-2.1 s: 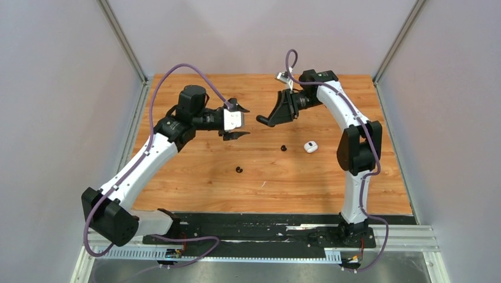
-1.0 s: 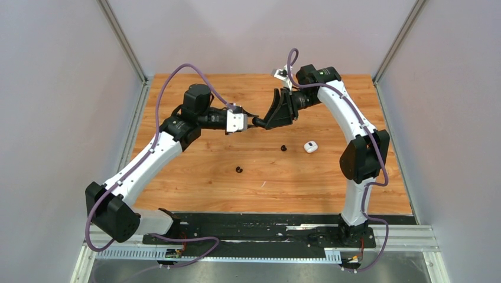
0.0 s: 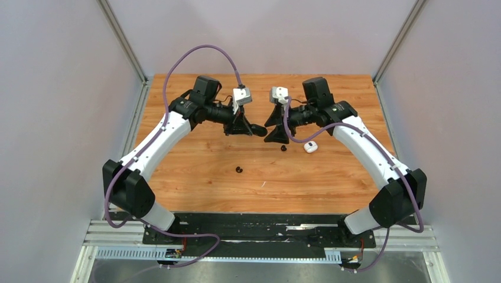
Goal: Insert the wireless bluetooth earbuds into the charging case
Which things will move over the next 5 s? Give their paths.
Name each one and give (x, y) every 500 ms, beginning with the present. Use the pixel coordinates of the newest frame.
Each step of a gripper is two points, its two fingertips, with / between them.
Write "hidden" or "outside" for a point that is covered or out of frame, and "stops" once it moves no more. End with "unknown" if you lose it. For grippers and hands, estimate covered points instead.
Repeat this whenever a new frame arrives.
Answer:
black charging case: (258, 130) (257, 129) (257, 128) (261, 122) (260, 120) stops
robot's left gripper: (252, 131)/(252, 132) (253, 132)/(253, 133) (253, 128)/(254, 133) (252, 124)/(253, 131) (257, 120)/(257, 125) (258, 120)/(258, 123) (258, 120)/(258, 121) (258, 117)/(259, 119) (258, 119)/(259, 121) (259, 118)/(259, 120) (255, 117)/(257, 122)
robot's right gripper: (264, 140)/(264, 126) (261, 134)/(261, 128) (260, 133)/(261, 129) (264, 128)/(264, 125) (263, 125)/(262, 122) (261, 124)/(261, 121) (262, 121)/(263, 117) (266, 114)/(267, 111) (268, 110)/(269, 108) (267, 114)/(268, 112) (267, 114)/(267, 113)

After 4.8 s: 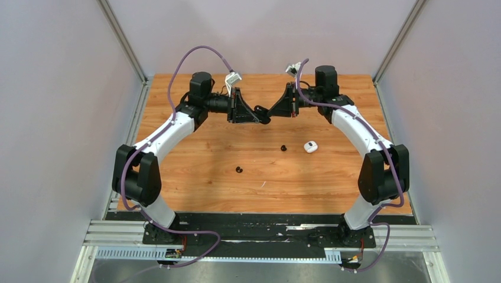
black charging case: (262, 115) (258, 122) (254, 128) (251, 133) (251, 133) (252, 134) (251, 134) (250, 135) (250, 135) (247, 131) (240, 122)
robot's left gripper: (259, 118)/(259, 120) (250, 109)/(252, 113) (251, 124)/(255, 128) (251, 125)/(255, 128) (251, 125)/(253, 127) (252, 126)/(253, 127) (252, 126)/(253, 127) (251, 127)/(253, 129) (251, 129)/(251, 129) (250, 127)/(250, 127) (241, 113)/(241, 113)
robot's right gripper: (267, 113)/(267, 113) (263, 123)/(263, 122) (258, 125)/(258, 124) (255, 126)/(255, 125) (255, 127)/(255, 126) (255, 127)/(255, 126) (254, 128)/(254, 127) (254, 128)/(254, 128) (254, 129)/(254, 127) (254, 128)/(255, 119) (274, 111)/(278, 103)

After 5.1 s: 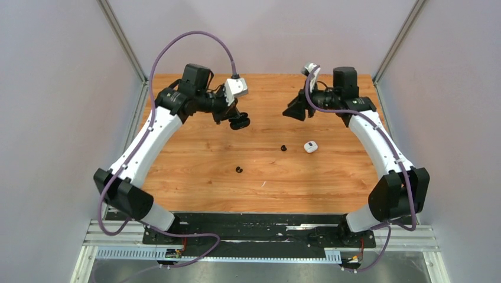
robot's right gripper: (282, 114)/(286, 107) (287, 135)/(289, 134) (285, 136)/(286, 135) (280, 145)/(282, 143) (280, 148)/(284, 147) (280, 149)/(284, 147) (282, 148)/(286, 146) (284, 148)/(289, 146) (287, 145)/(290, 144) stops

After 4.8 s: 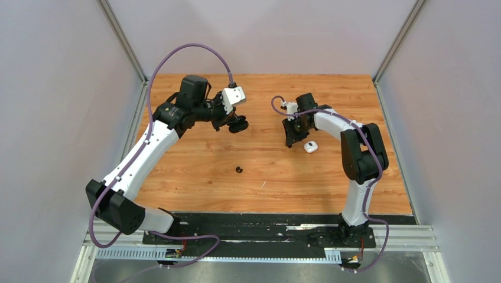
robot's right gripper: (287, 144)/(290, 143) (287, 143)/(290, 142) (291, 142)/(291, 142) (299, 144)/(299, 144) (294, 143)/(299, 145) (291, 143)/(298, 145) (287, 144)/(294, 145) (286, 130)/(288, 124) (294, 144)/(291, 136) stops

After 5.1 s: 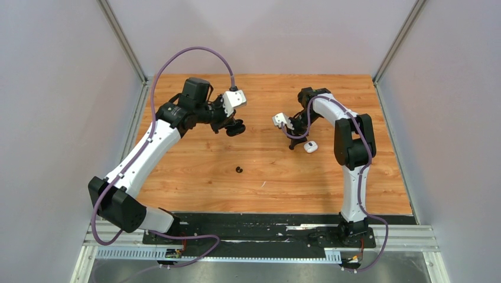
robot's right gripper: (292, 146)/(289, 138) (292, 148)/(289, 140) (292, 150)/(291, 147) (293, 149)/(292, 145) (292, 141)/(292, 137) (294, 146)/(294, 143) (293, 145)/(294, 141) (297, 141)/(298, 139) (296, 146)/(298, 143) (293, 151)/(295, 149) (292, 151)/(294, 149)

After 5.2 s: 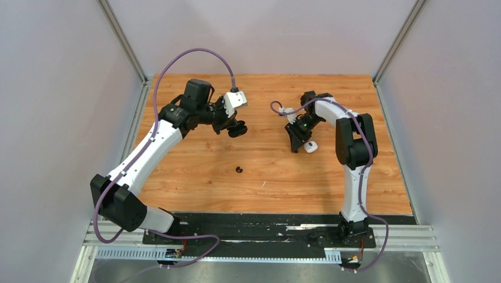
black charging case: (237, 129) (237, 129) (238, 129) (238, 129) (238, 129) (238, 129) (238, 130) (240, 131) (245, 135) stops
black earbud: (295, 150) (297, 149) (298, 148) (299, 148) (300, 148) (301, 148) (300, 147) (292, 138) (270, 122) (252, 131) (250, 131)
robot's left gripper: (237, 123)/(237, 123) (237, 123)/(237, 123) (237, 123)/(237, 123) (237, 124)/(237, 124) (237, 124)/(237, 124) (237, 124)/(237, 124) (237, 124)/(237, 124) (238, 125)/(238, 125) (246, 130)/(246, 130) stops
robot's right gripper: (293, 151)/(295, 149) (295, 150)/(297, 148) (297, 149)/(300, 146) (298, 148)/(301, 145) (299, 148)/(301, 146) (299, 148)/(302, 146) (300, 147)/(301, 146) (296, 140)/(297, 139) (268, 125)/(268, 125) (257, 132)/(257, 131) (255, 133)/(255, 133)

